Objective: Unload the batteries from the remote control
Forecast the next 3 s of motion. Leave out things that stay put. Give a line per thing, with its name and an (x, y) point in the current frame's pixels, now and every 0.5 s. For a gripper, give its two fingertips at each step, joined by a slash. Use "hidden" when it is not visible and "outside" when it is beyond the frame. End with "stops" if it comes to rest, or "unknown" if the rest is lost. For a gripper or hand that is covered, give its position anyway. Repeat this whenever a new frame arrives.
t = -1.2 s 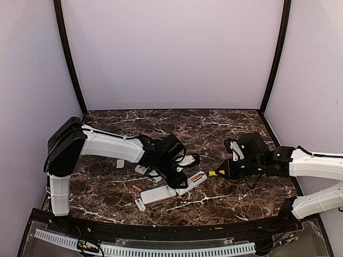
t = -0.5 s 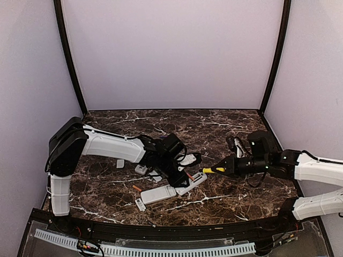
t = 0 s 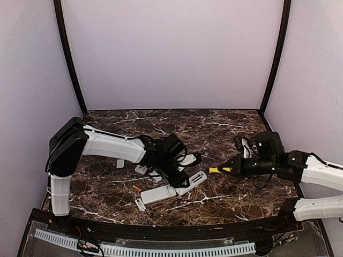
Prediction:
yellow-handled screwdriver: (218, 170) (223, 166) (199, 158) (194, 164) (193, 157) stops
robot's left gripper: (184, 181)/(187, 186) (162, 141)/(174, 147) (122, 130)/(137, 127) (120, 127)/(135, 122) (120, 127)/(134, 122) (106, 131)/(120, 126) (73, 135)/(87, 128)
robot's right gripper: (219, 169)/(221, 169) (225, 164)/(227, 165) (202, 157)/(204, 157) (195, 156)/(199, 158) (195, 155)/(207, 158) (215, 136)/(230, 139) (257, 126)/(272, 131)

